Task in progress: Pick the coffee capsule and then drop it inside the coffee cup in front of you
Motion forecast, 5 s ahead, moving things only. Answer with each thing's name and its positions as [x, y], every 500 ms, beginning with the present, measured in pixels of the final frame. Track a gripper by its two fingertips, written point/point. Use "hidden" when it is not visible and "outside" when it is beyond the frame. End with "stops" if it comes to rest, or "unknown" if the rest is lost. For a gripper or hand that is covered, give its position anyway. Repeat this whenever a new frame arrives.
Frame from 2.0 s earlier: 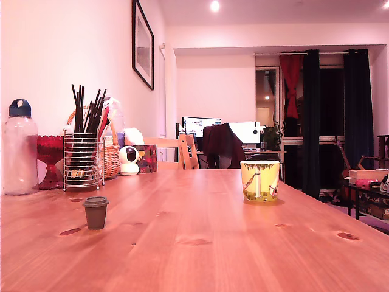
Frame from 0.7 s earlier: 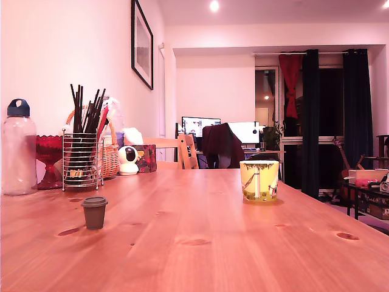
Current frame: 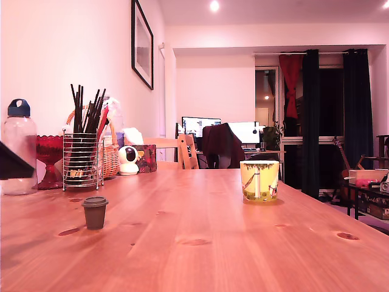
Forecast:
gray cup-shaped coffee capsule: [95, 212] [95, 212] [95, 212] [95, 212] [95, 212] [96, 213] [100, 208] [132, 173] [174, 151] [188, 133] [195, 115]
gripper: [5, 174]/[28, 171] [18, 186]/[52, 183] [32, 209]/[65, 207] [76, 224]/[106, 225] [82, 221]/[111, 222] [94, 220]/[106, 220] [97, 215]/[107, 215] [126, 186]/[135, 186] [177, 161]/[186, 159] [187, 148]/[197, 146] [196, 130]/[205, 127]

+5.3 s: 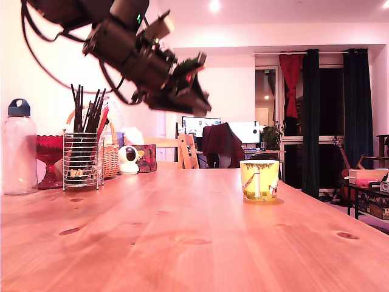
gray cup-shaped coffee capsule: [199, 103] [212, 95] [225, 86] [237, 79] [241, 78] [247, 101] [251, 106] [252, 119] [255, 139] [256, 143] [256, 144]
gripper: [200, 111]/[209, 108] [204, 83]/[214, 79] [226, 88]/[235, 84] [239, 92]/[248, 89] [242, 85]/[251, 82] [248, 102]/[257, 99] [253, 109]/[262, 107] [253, 124]/[262, 123] [257, 148]/[266, 146] [257, 150]/[266, 148] [257, 151]/[266, 150]

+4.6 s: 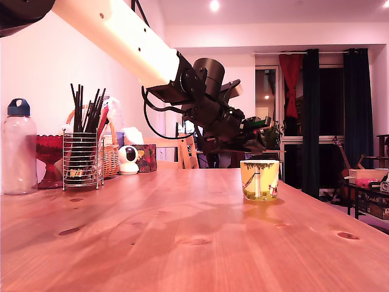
gripper: [257, 150]/[266, 149] [256, 152]/[266, 151] [249, 156]/[274, 152] [249, 161]/[269, 158] [250, 154]/[254, 154] [245, 138]/[245, 138] [237, 121]/[238, 121] [229, 121]/[229, 121] [212, 132]/[212, 132] [168, 102]/[168, 101] [128, 127]/[128, 127]

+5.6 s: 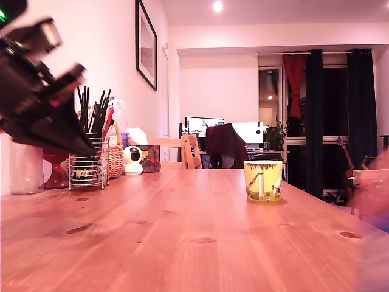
gripper: [90, 153]/[90, 153] [78, 143]/[78, 143] [74, 149]/[74, 149] [74, 149]/[74, 149] [82, 138]/[95, 134] [78, 144]/[104, 140] [91, 167]/[117, 166] [100, 194]/[126, 196] [121, 190]/[147, 192] [143, 198]/[167, 199] [154, 207]/[179, 209]

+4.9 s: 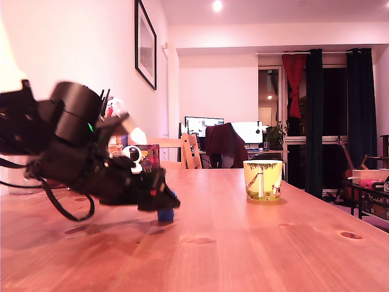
blue cup-shaped coffee capsule: [165, 205] [165, 205] [164, 205] [161, 190] [159, 152] [159, 129] [180, 109] [198, 77] [221, 73] [245, 91] [256, 109]
gripper: [153, 203]/[178, 204] [158, 213]/[183, 215] [165, 215]/[175, 216] [163, 206]/[173, 206] [160, 163]/[170, 162] [160, 139]/[169, 138] [182, 128]/[192, 125] [199, 79]/[208, 75] [221, 87]/[230, 84] [250, 98]/[259, 96] [257, 117]/[266, 115]

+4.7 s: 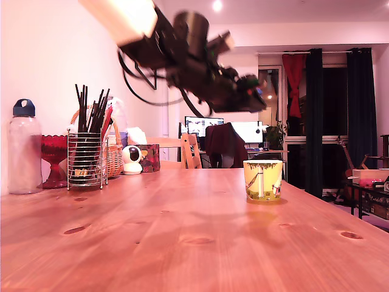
blue cup-shaped coffee capsule: [254, 100] [257, 116] [257, 125] [258, 136] [261, 141] [261, 142] [261, 142] hidden hidden hidden hidden
gripper: [255, 108]/[264, 106] [257, 121]/[266, 120] [260, 130]/[269, 128] [259, 142]/[268, 140] [260, 149]/[269, 147] [260, 150]/[269, 148] [257, 152]/[272, 149] [254, 156]/[277, 151] [263, 160]/[269, 159] [266, 139]/[266, 139] [260, 116]/[261, 116]

